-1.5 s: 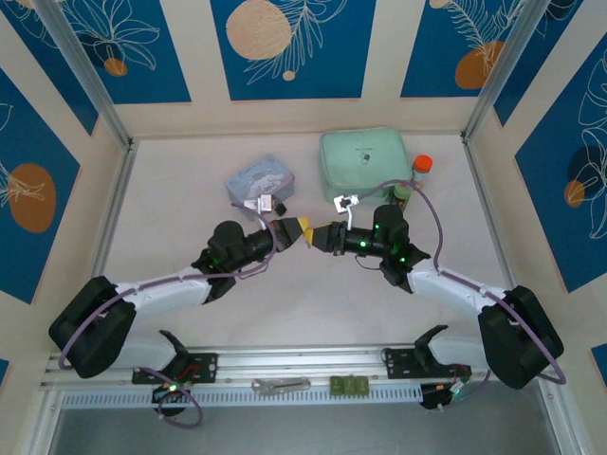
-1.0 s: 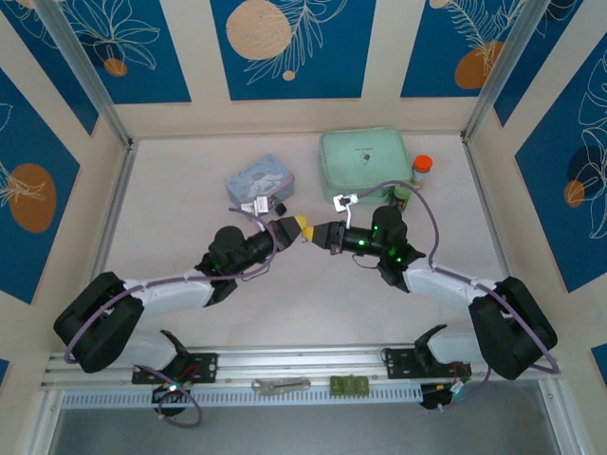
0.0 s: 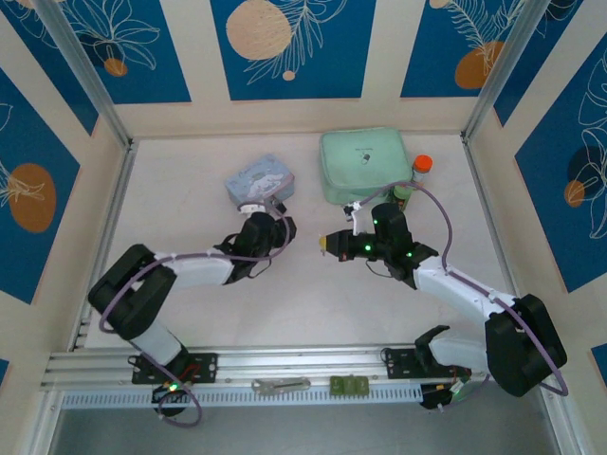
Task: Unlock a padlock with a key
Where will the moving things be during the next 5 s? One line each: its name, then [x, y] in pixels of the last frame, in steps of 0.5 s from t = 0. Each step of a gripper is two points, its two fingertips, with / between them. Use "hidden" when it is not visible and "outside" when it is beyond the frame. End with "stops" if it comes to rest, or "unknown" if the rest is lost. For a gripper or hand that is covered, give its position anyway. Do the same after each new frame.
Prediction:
light blue tin box: [260, 186] [260, 184] [261, 182] [261, 181] [264, 189] [271, 200] [275, 203] stops
small black padlock: [279, 207] hidden hidden hidden hidden [281, 215] stops
small silver keys on a ring: [322, 245] [325, 241] [328, 238] [329, 237] [318, 242] [303, 241] [296, 242] [294, 241] stops
left gripper: [291, 223]/[269, 216] [289, 216]/[270, 210] [287, 209]/[271, 204] [285, 203]/[273, 200] [283, 207]/[279, 209] [285, 215]/[282, 218] stops
right gripper: [320, 241]/[321, 244] [323, 238]/[324, 241] [326, 235]/[327, 238] [327, 234]/[328, 237] [317, 237]/[318, 240] [303, 237]/[303, 240] [295, 238]/[296, 241] [293, 237]/[294, 240] [293, 235]/[294, 238] stops

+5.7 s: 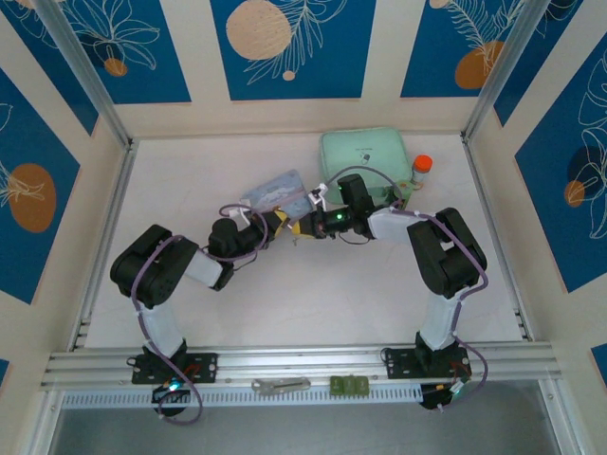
small silver keys on a ring: [293, 234] [293, 235] [295, 232] [296, 230] [297, 231] [297, 234] [293, 233] [292, 231] [293, 228] [293, 224] [293, 217]
right gripper: [291, 227]/[292, 231] [290, 230]/[291, 233] [293, 226]/[294, 229] [294, 224]/[295, 227] [295, 225]/[296, 229] [295, 228]/[296, 231] [291, 226]/[292, 229] [290, 225]/[291, 228] [290, 222]/[291, 225] [290, 219]/[291, 222] [290, 213]/[292, 218]

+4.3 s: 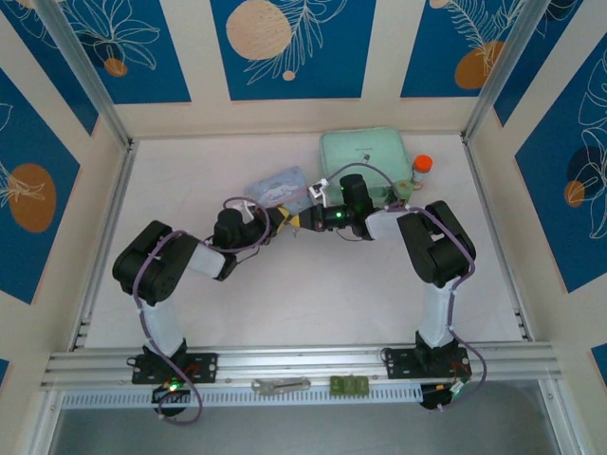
light blue tin box: [279, 193] [280, 191] [281, 189] [282, 186] [285, 200] [294, 209] [297, 223] [292, 228] [292, 228] [287, 225] [284, 222]
small black padlock: [284, 212] [283, 206] [283, 200] [283, 197] [285, 209] [293, 226] [290, 245] [287, 254] stops
small silver keys on a ring: [293, 227] [293, 219] [292, 212] [292, 209] [293, 222] [301, 241] [296, 258] [290, 266] stops
left gripper: [288, 212]/[285, 215] [288, 206]/[285, 209] [288, 200]/[285, 203] [287, 197]/[285, 201] [288, 209]/[285, 212] [297, 227]/[294, 230] [293, 244]/[290, 246] [288, 250]/[285, 255] [286, 249]/[284, 257] stops
right gripper: [290, 221]/[291, 224] [290, 215]/[292, 219] [289, 210]/[292, 215] [289, 208]/[292, 213] [291, 219]/[293, 226] [306, 222]/[308, 236] [319, 228]/[325, 241] [317, 230]/[331, 245] [317, 231]/[334, 246] [305, 219]/[322, 231] [306, 205]/[322, 216]

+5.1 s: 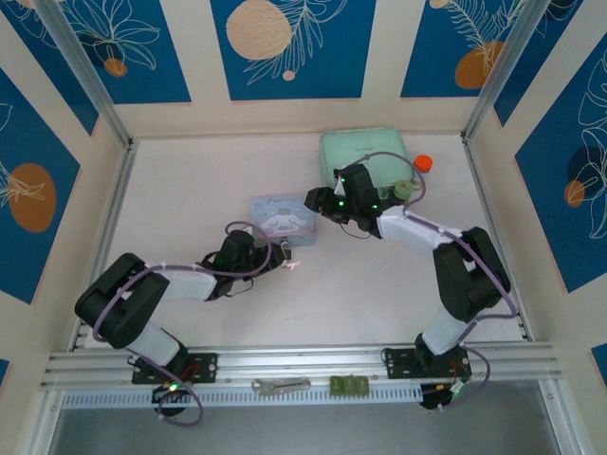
small black padlock: [286, 252] [289, 251] [291, 250] [294, 249] [299, 243] [302, 238] stops
small silver keys on a ring: [291, 264] [295, 262] [299, 260] [303, 259] [306, 257] [307, 254] stops
left gripper: [285, 249]/[280, 260] [289, 249]/[283, 256] [293, 248]/[287, 253] [296, 247]/[292, 250] [301, 242]/[298, 245] [304, 238]/[302, 240] stops
right gripper: [306, 202]/[322, 213] [314, 210]/[330, 221] [322, 217]/[338, 228] [327, 227]/[342, 237] [317, 235]/[329, 247] [308, 242]/[315, 251] [305, 246]/[307, 250] [306, 247]/[308, 250] [305, 247]/[306, 250] stops

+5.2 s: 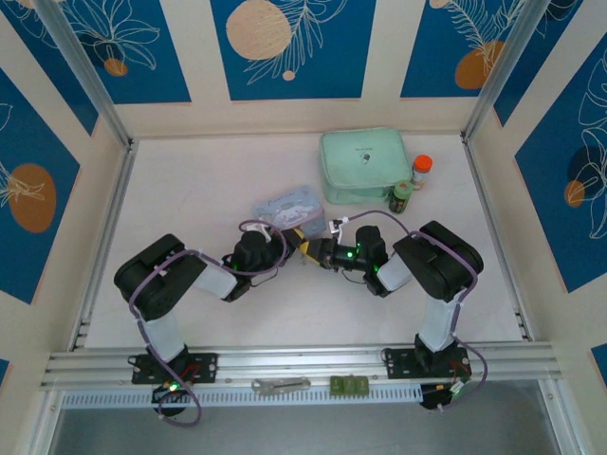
light blue tin box: [289, 215] [292, 214] [294, 213] [296, 213] [297, 213] [297, 209] [297, 200] [301, 203] [305, 215] [303, 221] [303, 224]
small black padlock: [299, 234] [300, 232] [301, 230] [302, 230] [302, 230] [301, 227] [298, 218] [299, 221] [300, 231] [296, 240] [295, 240]
small silver keys on a ring: [303, 250] [305, 248] [306, 246] [308, 246] [309, 247] [309, 245] [308, 236] [309, 238] [308, 247] [303, 257] hidden
left gripper: [303, 233]/[300, 236] [303, 230]/[300, 234] [306, 229]/[303, 232] [306, 229]/[303, 233] [306, 229]/[303, 233] [306, 227]/[303, 230] [304, 218]/[301, 222] [305, 221]/[302, 224] [305, 231]/[302, 234] [299, 239]/[296, 242] [298, 238]/[295, 241]
right gripper: [300, 246]/[302, 249] [300, 244]/[302, 248] [302, 241]/[307, 250] [304, 242]/[309, 252] [306, 245]/[309, 252] [306, 243]/[309, 248] [306, 232]/[308, 239] [311, 223]/[311, 236] [319, 228]/[323, 242] [303, 244]/[305, 254] [302, 257]/[307, 271]

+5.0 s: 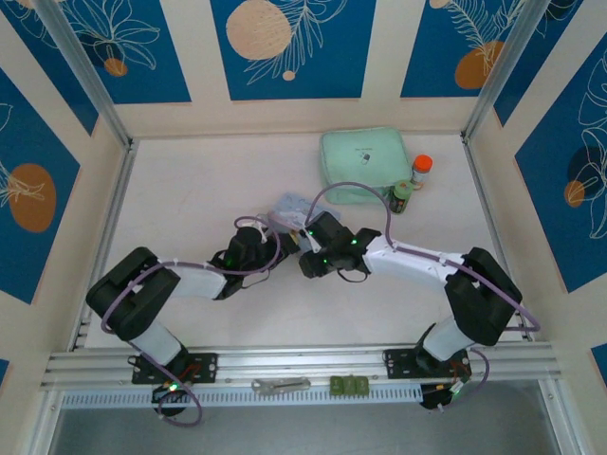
small black padlock: [295, 240] hidden hidden [296, 241] [295, 245] [294, 255] [293, 261] hidden hidden hidden hidden
small silver keys on a ring: hidden hidden hidden [300, 259] [300, 261] [297, 268] [295, 273] [297, 274] hidden hidden hidden
left gripper: [298, 238]/[295, 241] [297, 239]/[294, 242] [297, 239]/[294, 242] [298, 240]/[296, 242] [300, 243]/[295, 248] [299, 250]/[290, 261] [290, 250]/[278, 263] [266, 239]/[253, 248] [257, 238]/[243, 246] stops
right gripper: [302, 257]/[307, 271] [294, 257]/[302, 268] [295, 256]/[301, 267] [295, 255]/[299, 262] [299, 252]/[302, 258] [306, 243]/[309, 251] [302, 243]/[307, 253] [283, 256]/[290, 269] [278, 263]/[287, 277] [274, 266]/[284, 280] [283, 263]/[294, 278]

